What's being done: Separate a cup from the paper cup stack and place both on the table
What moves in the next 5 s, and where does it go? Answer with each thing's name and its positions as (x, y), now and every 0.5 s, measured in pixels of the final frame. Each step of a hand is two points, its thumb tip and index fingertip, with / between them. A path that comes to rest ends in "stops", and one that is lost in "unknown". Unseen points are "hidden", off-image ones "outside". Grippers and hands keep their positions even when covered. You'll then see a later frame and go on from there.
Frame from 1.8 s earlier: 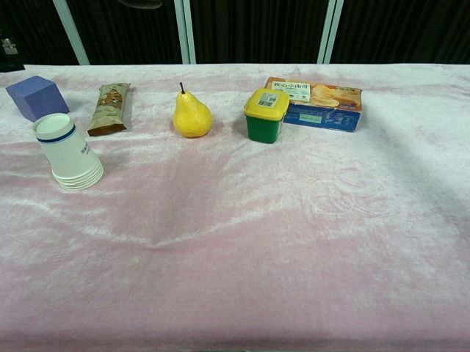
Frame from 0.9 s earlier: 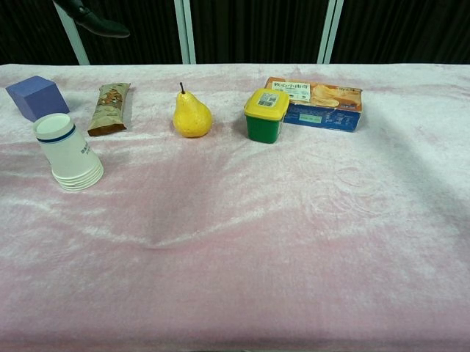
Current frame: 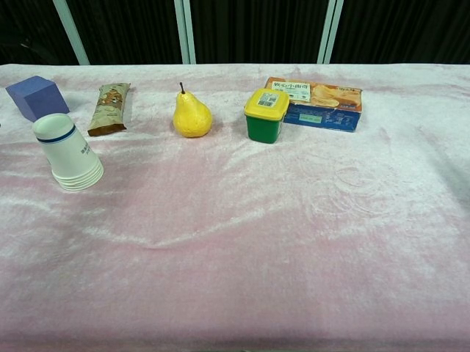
white paper cup stack with blue stripe: (66, 148) (66, 148) (64, 149) (65, 148) (65, 142) (71, 124) (127, 60) (213, 6) (258, 0) (275, 2) (281, 5)
white paper cup stack with blue stripe: (70, 157) (70, 157) (69, 157) (70, 157) (70, 152) (78, 133) (139, 68) (228, 10) (273, 0) (291, 2) (298, 5)
left robot hand: (0, 125)/(56, 60) (33, 150)/(80, 90) (57, 163)/(97, 115) (64, 163)/(99, 126) (64, 153)/(92, 126) (72, 127)/(90, 110) (124, 53)/(133, 42) (207, 0)/(203, 0) (250, 0)/(246, 0) (267, 0)/(262, 0) (273, 0)/(269, 0)

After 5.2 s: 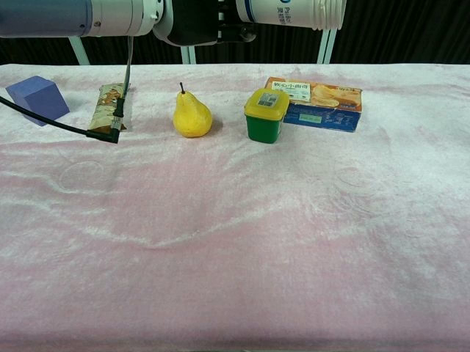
white paper cup stack with blue stripe: (282, 5) (286, 6) (282, 6) (283, 7) (281, 7) (260, 3) (229, 5) (167, 45) (104, 99) (105, 133) (107, 144)
white paper cup stack with blue stripe: (300, 6) (306, 7) (303, 8) (307, 7) (311, 7) (329, 4) (362, 10) (397, 89) (408, 159) (406, 175) (404, 177)
left robot hand: (274, 0)/(269, 0) (278, 0)/(274, 0) (275, 0)/(270, 0) (275, 0)/(270, 0) (272, 0)/(267, 0) (252, 0)/(248, 0) (226, 0)/(223, 0) (172, 23)/(180, 16) (114, 99)/(123, 87) (117, 134)/(125, 122) (112, 146)/(127, 126)
right robot hand: outside outside outside outside outside outside outside (416, 57)/(416, 48) (405, 133)/(405, 127) (397, 152)/(391, 149) (403, 147)/(388, 142)

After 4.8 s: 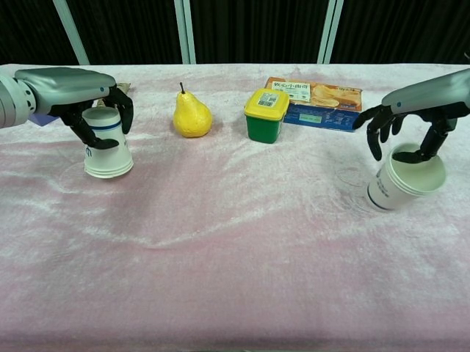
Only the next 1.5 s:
left robot hand: (117, 143)/(126, 132) (103, 152)/(130, 117) (92, 158)/(133, 104) outside
right robot hand: (393, 156)/(379, 159) (419, 133)/(401, 117) (440, 114)/(419, 84) outside

